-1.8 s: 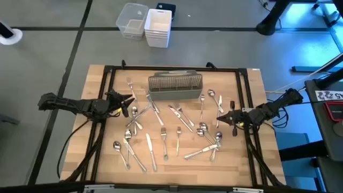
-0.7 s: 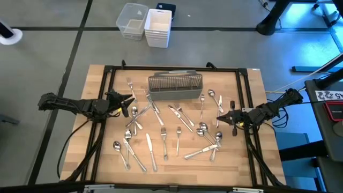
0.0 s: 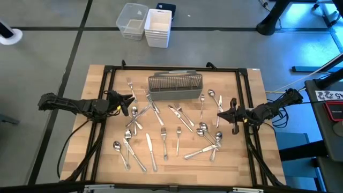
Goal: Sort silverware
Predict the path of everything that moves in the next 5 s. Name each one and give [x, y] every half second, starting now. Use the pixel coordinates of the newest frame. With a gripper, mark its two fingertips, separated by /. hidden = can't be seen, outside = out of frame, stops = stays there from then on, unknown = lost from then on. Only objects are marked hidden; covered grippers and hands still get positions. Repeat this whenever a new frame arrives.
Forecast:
silver fork: [132, 90] [132, 90] [132, 90] [132, 90] [132, 90] [132, 90] [132, 90] [132, 89] [131, 87] [130, 85] [131, 80]
robot's left gripper: [133, 96]/[135, 98] [133, 95]/[135, 97] [129, 86]/[131, 88] [132, 88]/[135, 90] [128, 94]/[132, 94] [129, 89]/[133, 89] [130, 89]/[133, 89] [130, 91]/[134, 90] [132, 91]/[133, 91] [131, 86]/[132, 86] [132, 78]/[133, 78]
robot's right gripper: [217, 115]/[217, 114] [218, 109]/[218, 108] [219, 105]/[219, 105] [222, 98]/[222, 97] [223, 96]/[225, 94] stops

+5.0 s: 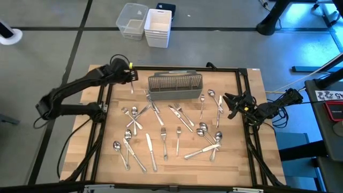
silver fork: [131, 80] [153, 77] [167, 74] [168, 81] [169, 88] [170, 91] stops
robot's left gripper: [132, 78]/[133, 78] [156, 74]/[156, 74] [167, 76]/[168, 77] [168, 79]/[169, 79] [166, 81]/[168, 83] [170, 84]/[172, 86] [173, 92]/[175, 94] [174, 95]/[175, 97] stops
robot's right gripper: [223, 97]/[225, 94] [223, 97]/[225, 94] [223, 97]/[224, 94] [222, 97]/[224, 95] [222, 97]/[224, 94] [227, 90]/[229, 88] [221, 94]/[224, 91] [217, 97]/[220, 95] [214, 98]/[217, 97] stops

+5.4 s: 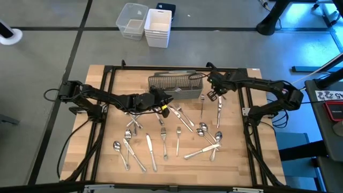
silver spoon: [217, 88] [211, 82] [206, 76] [185, 79] [178, 82] [177, 84] stops
robot's left gripper: [172, 96]/[173, 98] [172, 96]/[173, 98] [172, 96]/[173, 98] [172, 96]/[173, 98] [172, 96]/[173, 98] [172, 96]/[173, 98] [172, 97]/[173, 99] [157, 101]/[159, 102] [139, 114]/[141, 114] [130, 118]/[133, 118] [131, 119]/[133, 119]
robot's right gripper: [218, 91]/[219, 91] [226, 85]/[226, 85] [202, 75]/[202, 75] [181, 79]/[181, 79] [177, 81]/[177, 80] [177, 82]/[178, 80] [178, 80]/[180, 77] [183, 78]/[185, 74] [190, 82]/[191, 79] [191, 98]/[191, 94] [193, 105]/[193, 100]

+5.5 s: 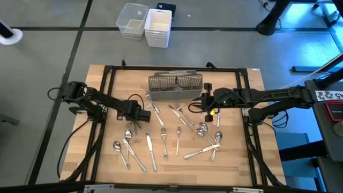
robot's left gripper: [135, 117]/[137, 117] [132, 116]/[134, 116] [132, 117]/[135, 117] [133, 118]/[134, 118] [135, 113]/[135, 113] [136, 111]/[136, 111] [135, 114]/[135, 114] [135, 114]/[135, 114] [134, 109]/[135, 109] [133, 108]/[136, 109] [132, 111]/[135, 112]

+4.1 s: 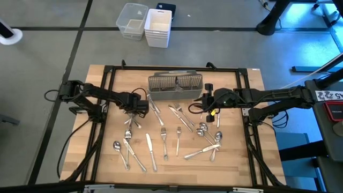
silver spoon: [132, 117] [132, 117] [131, 117] [132, 116] [145, 109] [173, 88] [178, 80] [182, 72] [184, 72] [185, 75] [187, 80]
robot's left gripper: [134, 109]/[135, 109] [133, 110]/[136, 111] [131, 112]/[134, 113] [136, 112]/[136, 112] [150, 106]/[150, 106] [177, 81]/[177, 81] [183, 70]/[184, 70] [185, 70]/[186, 70] [185, 67]/[186, 67] [187, 69]/[188, 70] [189, 77]/[190, 78]
robot's right gripper: [194, 105]/[194, 101] [194, 105]/[194, 101] [195, 105]/[194, 101] [199, 99]/[199, 95] [204, 103]/[205, 100] [198, 108]/[199, 104] [192, 111]/[194, 108] stops

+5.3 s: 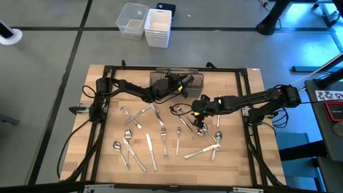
silver fork: [184, 114] [184, 114] [184, 114] [184, 114] [184, 114] [178, 104] [168, 87] [163, 80] [163, 81] [164, 84] [164, 85]
robot's left gripper: [188, 75]/[191, 79] [181, 79]/[184, 84] [154, 91]/[157, 95] [147, 101]/[151, 104] [146, 103]/[149, 106] [145, 102]/[149, 105] [145, 101]/[149, 104] [145, 102]/[149, 104] [145, 103]/[149, 105] [137, 113]/[141, 114] [129, 117]/[133, 116]
robot's right gripper: [192, 114]/[193, 111] [188, 113]/[189, 110] [183, 113]/[185, 110] [183, 115]/[184, 112] [184, 114]/[184, 113] [178, 108]/[178, 108] [165, 83]/[165, 82] [162, 76]/[163, 75] [162, 78]/[164, 76] [162, 77]/[163, 74] [169, 81]/[170, 77]

